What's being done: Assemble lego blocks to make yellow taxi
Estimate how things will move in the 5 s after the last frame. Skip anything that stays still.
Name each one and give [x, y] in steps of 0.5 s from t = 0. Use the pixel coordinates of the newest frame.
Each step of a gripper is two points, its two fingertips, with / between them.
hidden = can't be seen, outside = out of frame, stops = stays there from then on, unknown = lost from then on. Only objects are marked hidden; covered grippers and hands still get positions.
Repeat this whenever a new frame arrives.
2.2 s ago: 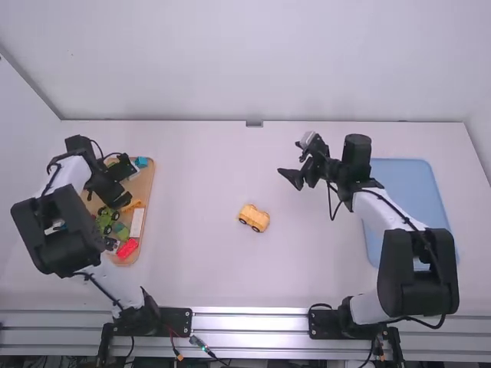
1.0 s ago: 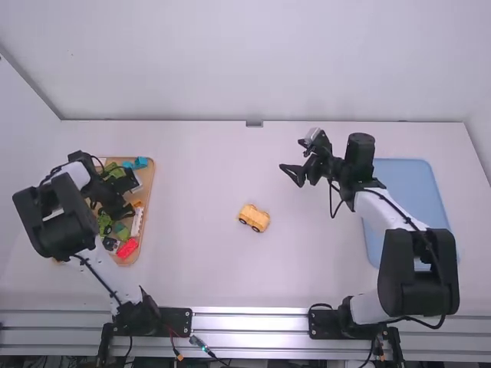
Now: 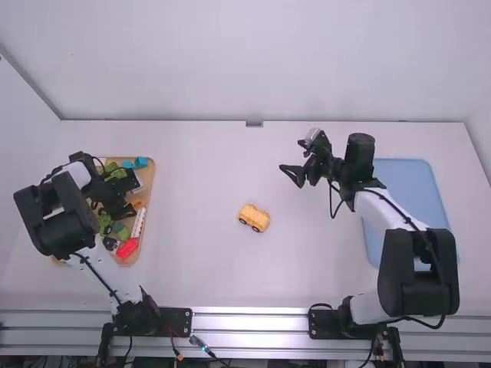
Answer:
orange-yellow lego roof block: [132, 205] [132, 205] [132, 204] [130, 201] [128, 198] [126, 195] [126, 195] [126, 195] [125, 195] [125, 195] [138, 181]
robot's left gripper: [126, 196]/[135, 214] [129, 200]/[134, 210] [130, 201]/[133, 208] [125, 191]/[129, 196] [118, 183]/[134, 200] [117, 187]/[133, 206] [118, 188]/[130, 203] [121, 193]/[130, 204] [123, 195]/[128, 201] [123, 195]/[128, 201] [130, 182]/[135, 187]

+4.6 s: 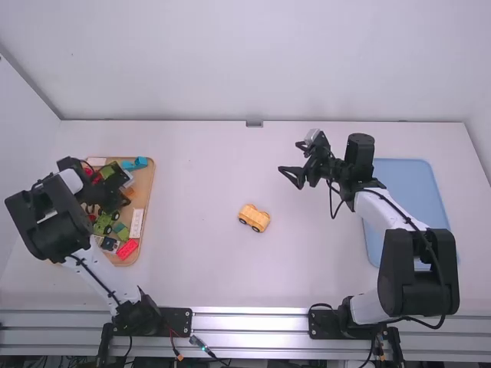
orange-yellow lego roof block: [125, 195] [142, 177] [162, 163] [192, 162] [230, 169] [259, 177] [267, 179] [263, 181] stops
robot's left gripper: [125, 196]/[130, 202] [133, 177]/[138, 182] [166, 165]/[168, 170] [190, 155]/[192, 161] [231, 170]/[233, 177] [264, 178]/[264, 186] stops
robot's right gripper: [280, 168]/[295, 145] [280, 168]/[295, 145] [280, 167]/[296, 143] [279, 169]/[293, 145] [277, 182]/[282, 154] [272, 194]/[269, 165] [275, 191]/[272, 162] [270, 191]/[267, 165] [267, 187]/[264, 171] [266, 182]/[265, 176] [264, 188]/[261, 173]

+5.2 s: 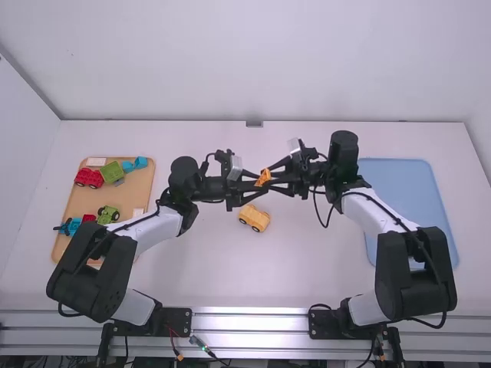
orange-yellow lego roof block: [262, 179] [260, 178] [275, 182] [296, 202] [300, 217] [297, 221] [297, 221] [295, 222] stops
robot's left gripper: [265, 180]/[267, 189] [263, 171]/[269, 199] [237, 182]/[252, 199] [202, 159]/[222, 171] [199, 163]/[219, 177] [199, 163]/[218, 179] [199, 163]/[218, 179] [199, 165]/[218, 183] [210, 174]/[219, 202] [239, 187]/[237, 218] [252, 198]/[241, 225]
robot's right gripper: [263, 184]/[262, 175] [261, 183]/[260, 175] [269, 177]/[273, 173] [291, 201]/[297, 195] [295, 223]/[298, 216] [291, 223]/[293, 216] [292, 222]/[294, 216] [287, 232]/[293, 209] [279, 223]/[287, 196] [274, 205]/[288, 177] [276, 217]/[290, 190]

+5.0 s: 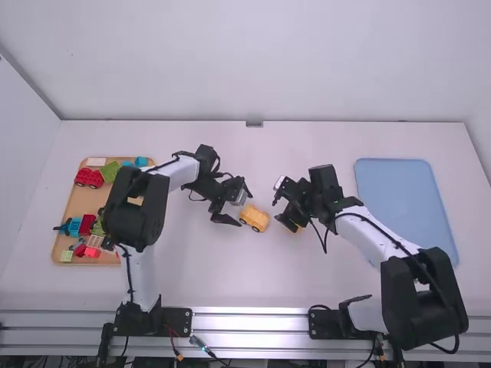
robot's left gripper: [252, 198]/[241, 225] [256, 199]/[244, 225] [259, 209]/[253, 226] [259, 211]/[253, 227] [254, 211]/[253, 228] [249, 207]/[251, 227] [249, 204]/[251, 231] stops
robot's right gripper: [276, 217]/[290, 190] [275, 216]/[288, 189] [274, 216]/[287, 189] [275, 216]/[287, 189] [276, 217]/[289, 190] [278, 215]/[292, 188] [281, 223]/[294, 197] [283, 229]/[295, 205] [283, 228]/[294, 207] [288, 231]/[298, 215] [290, 227]/[295, 218]

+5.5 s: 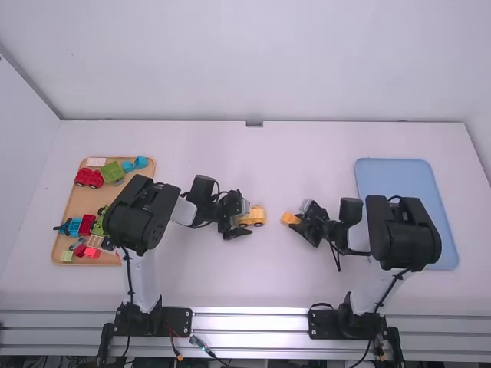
orange-yellow lego roof block: [291, 219] [281, 211] [271, 207] [269, 206] [265, 208] [255, 211] [255, 213] [255, 214] stops
robot's left gripper: [249, 204]/[251, 232] [248, 204]/[251, 230] [248, 202]/[250, 228] [249, 206]/[251, 231] [250, 210]/[250, 227] [250, 212]/[250, 229] stops
robot's right gripper: [290, 224]/[294, 217] [280, 215]/[283, 208] [271, 212]/[272, 204] [270, 211]/[271, 203] [265, 214]/[266, 206] [256, 215]/[256, 207] [256, 217]/[256, 209] [250, 222]/[250, 214] stops

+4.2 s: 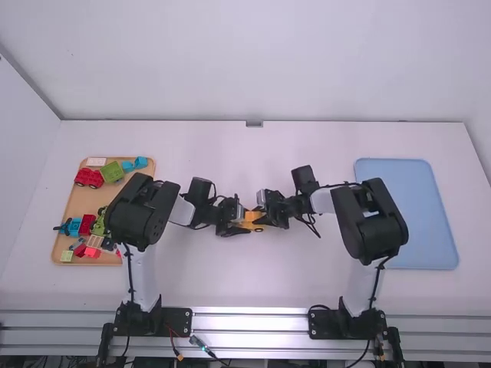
robot's right gripper: [253, 221]/[252, 213] [252, 222]/[251, 214] [251, 222]/[251, 214] [251, 223]/[250, 215] [249, 222]/[249, 214] [249, 222]/[249, 214] [249, 222]/[249, 214] [249, 226]/[249, 215] [256, 223]/[255, 210] [262, 230]/[261, 203] [263, 228]/[266, 199]

